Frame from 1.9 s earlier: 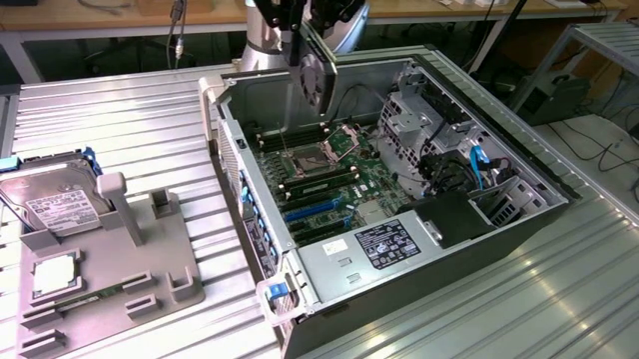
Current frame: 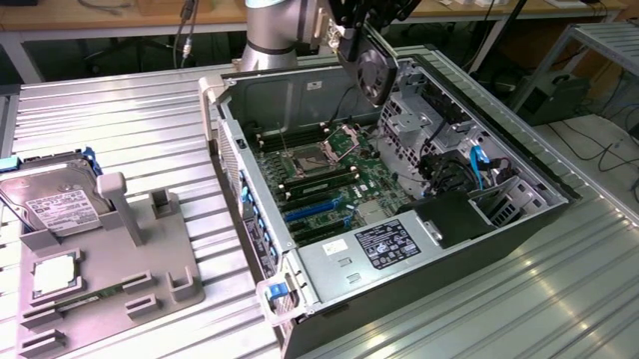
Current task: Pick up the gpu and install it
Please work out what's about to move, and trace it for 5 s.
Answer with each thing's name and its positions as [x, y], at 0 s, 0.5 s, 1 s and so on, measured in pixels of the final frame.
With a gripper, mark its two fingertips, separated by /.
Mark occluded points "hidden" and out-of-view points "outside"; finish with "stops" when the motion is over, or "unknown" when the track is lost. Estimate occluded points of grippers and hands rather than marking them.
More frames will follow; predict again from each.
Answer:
graphics card with black fan: [365, 57] [368, 56] [371, 56] [374, 55] [375, 54] [374, 53] [374, 53] [376, 53] stops
gripper: [364, 54]/[350, 56] [369, 53]/[355, 55] [375, 52]/[362, 53] [379, 51]/[365, 53] [378, 51]/[365, 53] [377, 51]/[364, 53] [376, 51]/[364, 54] [377, 51]/[365, 54] [380, 53]/[367, 55] stops

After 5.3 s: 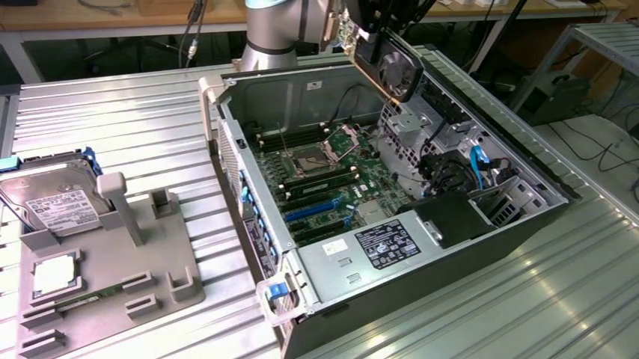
graphics card with black fan: [378, 56] [377, 55] [374, 55] [371, 54] [367, 53] [365, 53] [363, 54] [361, 55] [360, 57] [359, 60] [358, 62]
gripper: [381, 55]/[369, 58] [380, 55]/[369, 59] [378, 56]/[368, 61] [376, 57]/[367, 62] [374, 58]/[367, 64] [372, 59]/[367, 66] [371, 60]/[366, 67] [369, 61]/[366, 69] [368, 62]/[366, 70] stops

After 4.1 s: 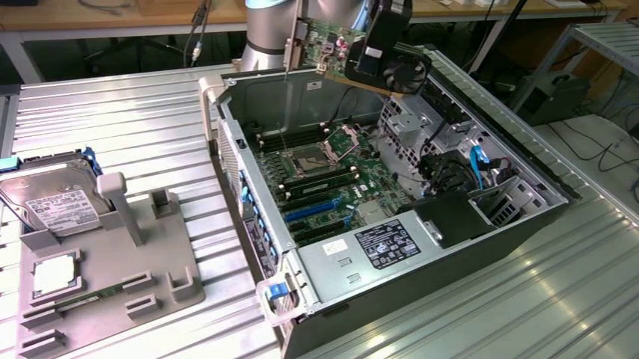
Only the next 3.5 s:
graphics card with black fan: [359, 58] [358, 60] [357, 63] [356, 65] [356, 68] [356, 71] [356, 73] [356, 76]
gripper: [367, 62]/[366, 70] [366, 63]/[366, 72] [365, 65]/[367, 74] [364, 67]/[367, 76] [366, 69]/[369, 78] [366, 72]/[369, 81] [364, 77]/[368, 86] [363, 79]/[367, 89]

